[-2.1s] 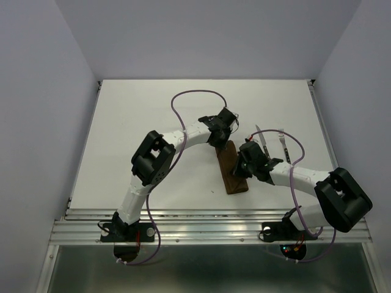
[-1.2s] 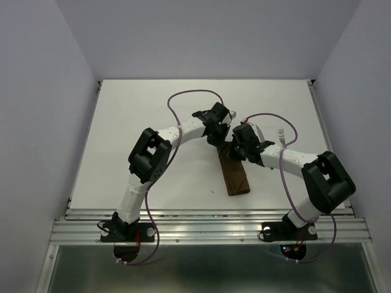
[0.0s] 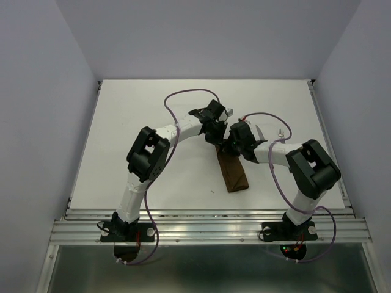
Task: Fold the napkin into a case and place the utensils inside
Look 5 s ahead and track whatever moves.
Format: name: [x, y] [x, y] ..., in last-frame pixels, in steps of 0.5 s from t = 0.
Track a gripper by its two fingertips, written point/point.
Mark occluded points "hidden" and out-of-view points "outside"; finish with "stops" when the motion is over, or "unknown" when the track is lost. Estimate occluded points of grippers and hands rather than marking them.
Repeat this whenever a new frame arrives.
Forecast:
robot's left gripper: [222, 147]/[222, 147] [223, 147]/[223, 147] [225, 148]/[225, 148] [224, 147]/[224, 147] [222, 147]/[224, 147] [218, 146]/[225, 148] [217, 133]/[225, 135] [202, 149]/[202, 149] [221, 175]/[221, 175] [223, 177]/[223, 177] [224, 179]/[224, 179]
robot's right gripper: [220, 149]/[220, 149] [222, 144]/[222, 144] [230, 157]/[230, 157] [227, 158]/[227, 158] [227, 158]/[227, 158] [227, 158]/[227, 158] [231, 152]/[232, 153] [229, 177]/[233, 176] [232, 180]/[237, 179] [229, 182]/[235, 180] [227, 184]/[233, 183]

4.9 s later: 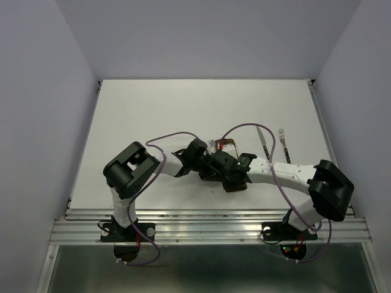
brown cloth napkin: [231, 165] [231, 165] [231, 165] [230, 165] [231, 165] [231, 165] [232, 165] [232, 165] [226, 164] [209, 163] [188, 164]
robot's left gripper: [223, 179]/[223, 179] [224, 180]/[224, 180] [225, 180]/[225, 180] [226, 180]/[226, 180] [223, 181]/[223, 181] [218, 179]/[218, 179] [192, 163]/[192, 163] [184, 164]/[184, 164] [179, 164]/[179, 164] [163, 152]/[163, 152] [152, 151]/[152, 151]
robot's right gripper: [228, 184]/[234, 182] [231, 183]/[231, 183] [230, 181]/[230, 181] [226, 179]/[226, 179] [227, 185]/[227, 185] [220, 175]/[227, 173] [220, 174]/[229, 171] [222, 175]/[228, 173] [224, 173]/[224, 173] [202, 172]/[202, 172] [185, 171]/[185, 171]

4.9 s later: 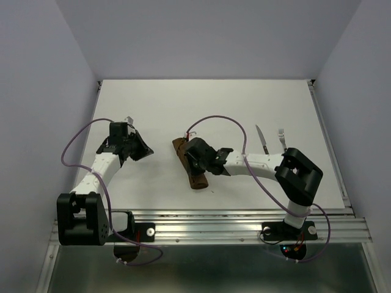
brown cloth napkin: [191, 164] [180, 166] [186, 167] [196, 169] [200, 167] [200, 167] [202, 165] [205, 160] [208, 156] stops
robot's left gripper: [152, 151]/[152, 151] [152, 151]/[152, 151] [151, 148]/[151, 148] [152, 148]/[152, 148] [168, 148]/[168, 148] [188, 145]/[188, 145] [190, 152]/[190, 152] [190, 151]/[190, 151] [190, 135]/[190, 135] [188, 124]/[188, 124] [186, 131]/[186, 131]
robot's right gripper: [188, 170]/[188, 170] [178, 173]/[178, 173] [192, 170]/[192, 170] [203, 172]/[203, 172] [210, 168]/[215, 170] [217, 169]/[217, 169] [209, 186]/[209, 186] [222, 174]/[222, 174] [229, 144]/[247, 145] [259, 151]/[275, 156] [257, 156]/[265, 159]

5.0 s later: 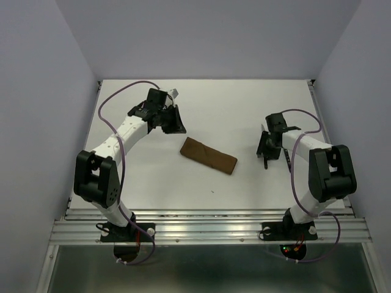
dark-handled knife: [265, 146] [265, 146] [265, 146] [265, 146] [259, 136] [258, 134] [258, 134] [258, 134] [256, 131] [254, 129] [250, 132]
robot's left gripper: [186, 131]/[186, 131] [184, 129]/[184, 129] [183, 130]/[183, 130] [181, 134]/[181, 134] [180, 134]/[180, 134] [180, 135]/[180, 135] [180, 136]/[180, 136] [180, 137]/[180, 137] stops
robot's right gripper: [257, 156]/[265, 159] [234, 135]/[241, 137] [254, 140]/[259, 141] [258, 157]/[258, 157] [247, 136]/[247, 136] [246, 131]/[256, 130] [252, 128]/[263, 125] [254, 139]/[265, 134] [253, 133]/[263, 128] [247, 125]/[252, 123] [240, 126]/[246, 124]

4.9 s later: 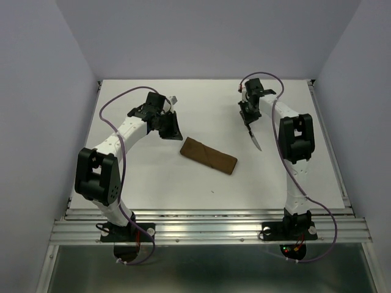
dark-handled knife: [250, 132] [249, 134] [247, 137] [246, 139] [246, 145] [241, 151] [237, 161] [233, 162] [230, 161] [226, 159] [222, 157]
robot's left gripper: [182, 138]/[182, 138] [185, 141]/[185, 141] [186, 143]/[186, 143] [186, 143]/[186, 143] [182, 145]/[182, 145] [189, 141]/[189, 141] [192, 143]/[192, 143] [192, 143]/[192, 143] [187, 134]/[187, 134] [187, 141]/[187, 141] [187, 142]/[187, 142]
robot's right gripper: [244, 124]/[246, 124] [238, 130]/[245, 129] [241, 132]/[245, 131] [245, 134]/[246, 134] [244, 140]/[244, 140] [238, 145]/[238, 145] [233, 156]/[233, 156] [229, 158]/[229, 158] [227, 160]/[227, 160] [222, 157]/[222, 157] [217, 154]/[217, 154]

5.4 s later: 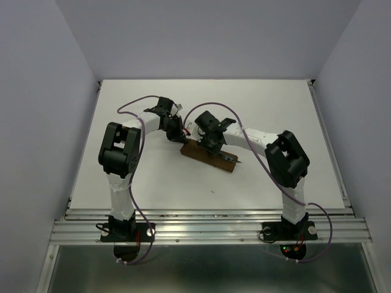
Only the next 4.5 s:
robot's left gripper: [187, 142]/[187, 142] [183, 140]/[183, 140] [181, 139]/[181, 139] [185, 142]/[185, 142] [182, 140]/[182, 140] [180, 141]/[180, 141] [179, 144]/[179, 144] stops

